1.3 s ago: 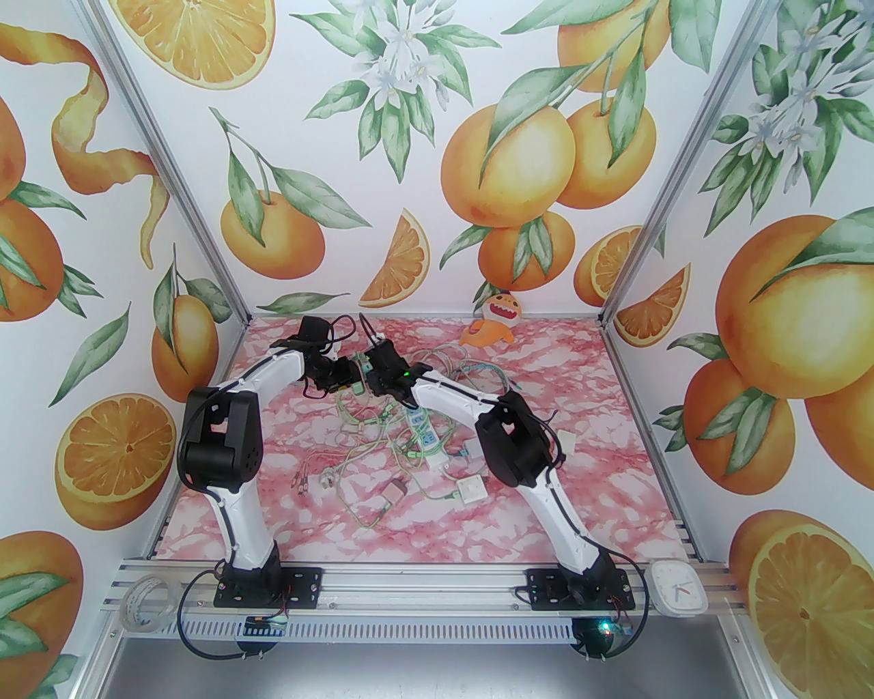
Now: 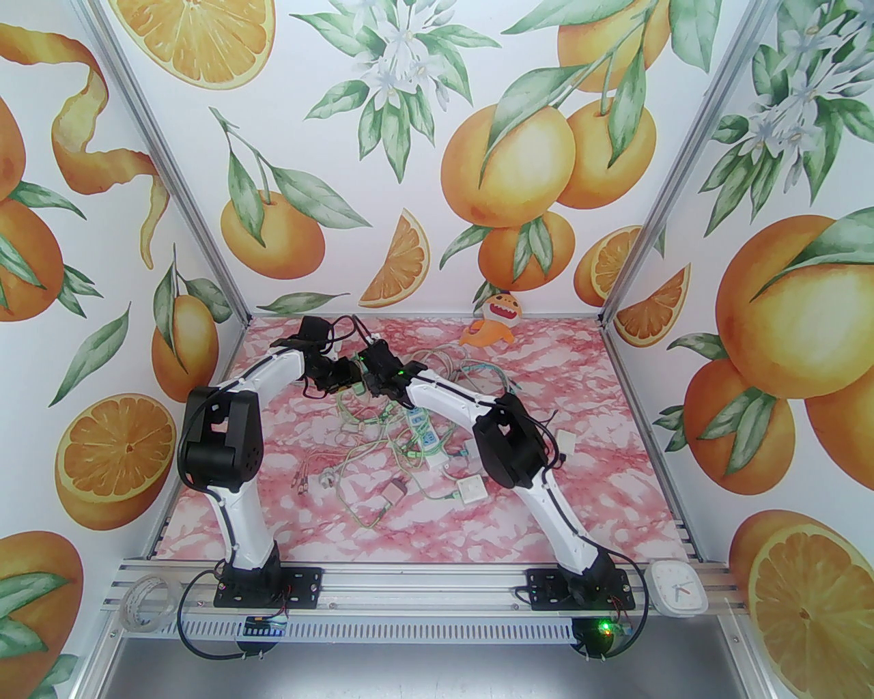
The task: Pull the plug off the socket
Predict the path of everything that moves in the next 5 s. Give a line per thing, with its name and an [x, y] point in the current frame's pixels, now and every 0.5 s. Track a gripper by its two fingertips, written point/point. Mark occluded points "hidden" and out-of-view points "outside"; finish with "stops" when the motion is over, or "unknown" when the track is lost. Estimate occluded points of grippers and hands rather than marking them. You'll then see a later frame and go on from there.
right gripper: [369, 390]/[366, 377] [373, 388]/[371, 375] [378, 386]/[376, 372] [382, 384]/[381, 370] [376, 387]/[373, 373] [383, 376]/[381, 363] [417, 365]/[414, 351] [440, 399]/[438, 385] [429, 341]/[427, 326] [435, 349]/[434, 334] [441, 356]/[441, 341]

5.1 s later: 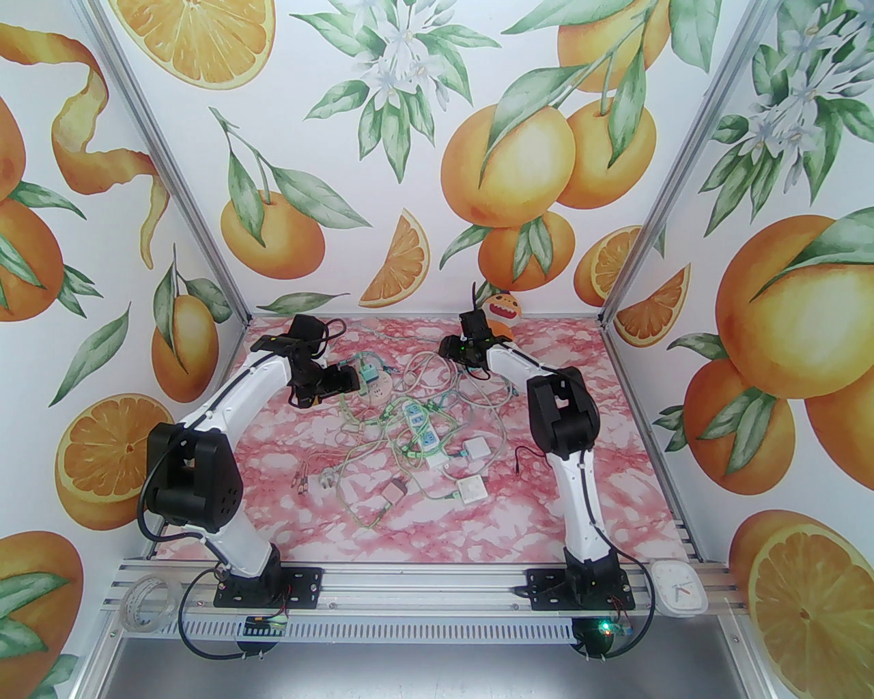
left gripper: [358, 390]/[356, 375] [354, 388]/[352, 373] [350, 385]/[348, 370] [348, 382]/[345, 367] [354, 380]/[352, 365] [361, 388]/[366, 378] [364, 392]/[374, 385] [364, 391]/[374, 384] [363, 389]/[374, 382] [359, 394]/[371, 388] [355, 399]/[368, 394]
right gripper: [442, 358]/[442, 343] [430, 365]/[431, 349] [418, 371]/[419, 355] [407, 376]/[409, 360] [401, 375]/[403, 359] [400, 375]/[400, 359] [396, 377]/[397, 362] [389, 380]/[392, 366] [382, 384]/[386, 370] [378, 392]/[381, 379] [373, 400]/[376, 388]

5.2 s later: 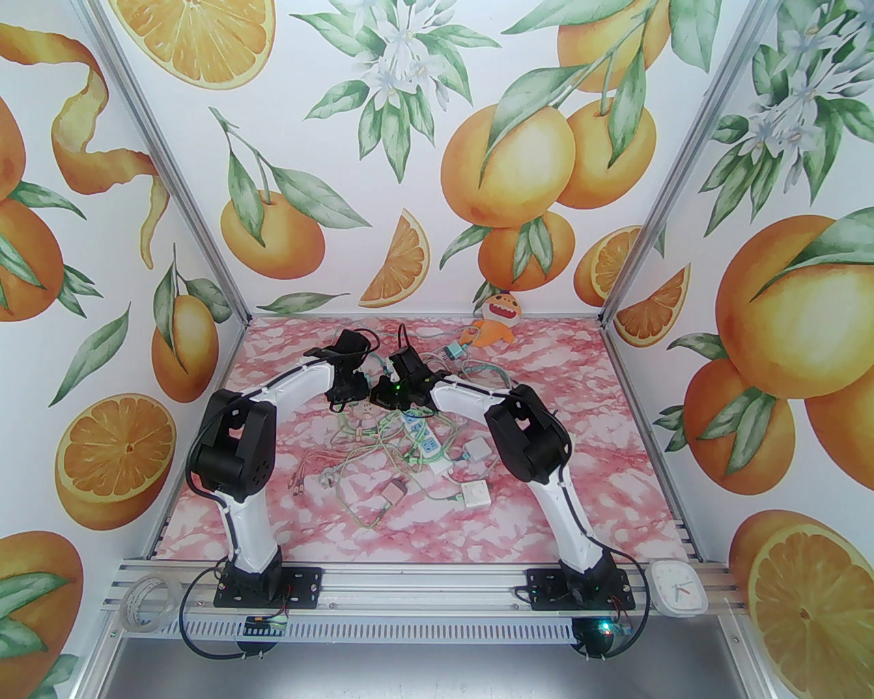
light green plug: [355, 400] hidden hidden hidden [354, 401] [354, 401] [356, 401] [356, 401] [344, 399] [292, 402] [271, 409]
left gripper: [354, 401]/[367, 396] [356, 402]/[369, 397] [358, 402]/[371, 398] [358, 403]/[371, 399] [352, 403]/[366, 398] [353, 402]/[366, 397] [354, 402]/[368, 397] [354, 402]/[368, 397] [342, 399]/[356, 394] [290, 403]/[304, 395] [265, 411]/[280, 399]

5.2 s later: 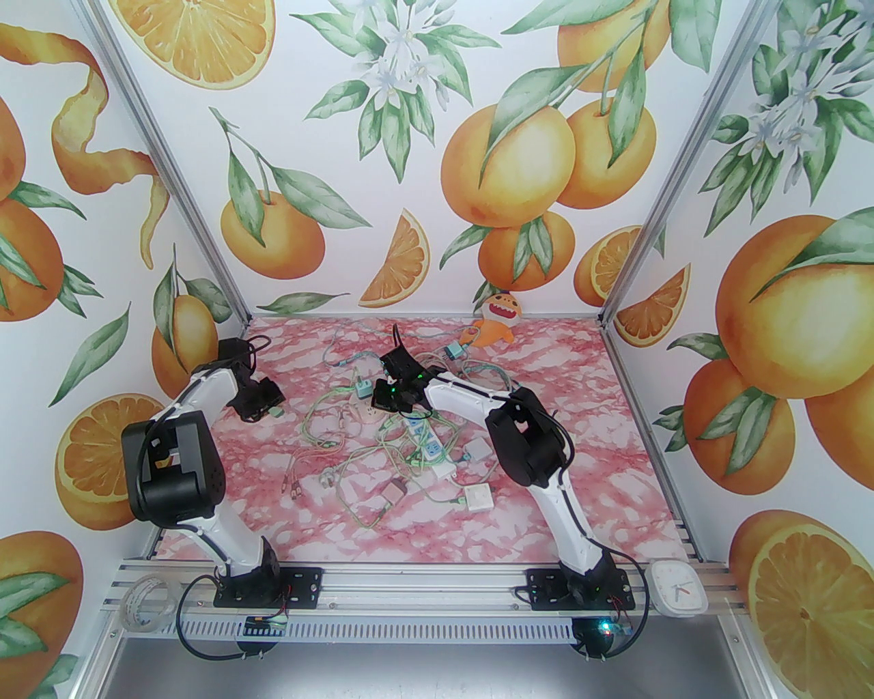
left gripper: [268, 414]/[283, 400] [292, 405]/[299, 390] [317, 395]/[316, 380] [337, 393]/[335, 377] [354, 396]/[355, 380] [371, 399]/[376, 384] [373, 405]/[377, 390] [370, 410]/[376, 395] stops
right gripper: [371, 405]/[374, 395] [373, 406]/[376, 395] [375, 407]/[378, 395] [383, 405]/[386, 393] [396, 402]/[398, 390] [408, 399]/[411, 386] [403, 396]/[406, 384] [388, 399]/[391, 386] [384, 402]/[386, 391] stops

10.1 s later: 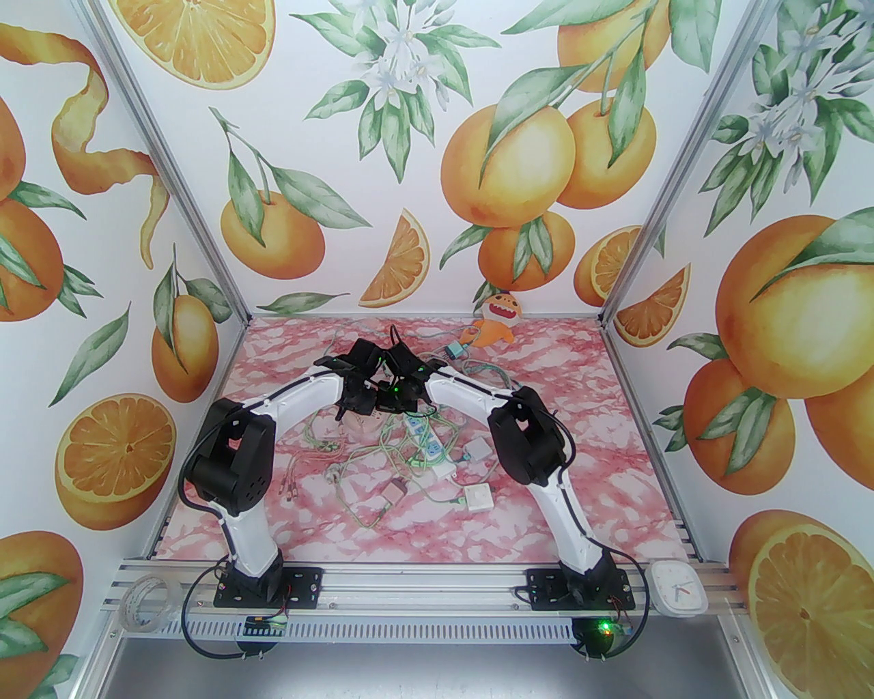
left gripper: [369, 414]/[374, 403] [365, 414]/[372, 403] [365, 415]/[373, 404] [366, 415]/[374, 404] [365, 414]/[373, 404] [366, 414]/[374, 404] [367, 414]/[375, 404] [364, 412]/[372, 403] [362, 412]/[370, 403] [361, 410]/[369, 401] [324, 389]/[333, 381]

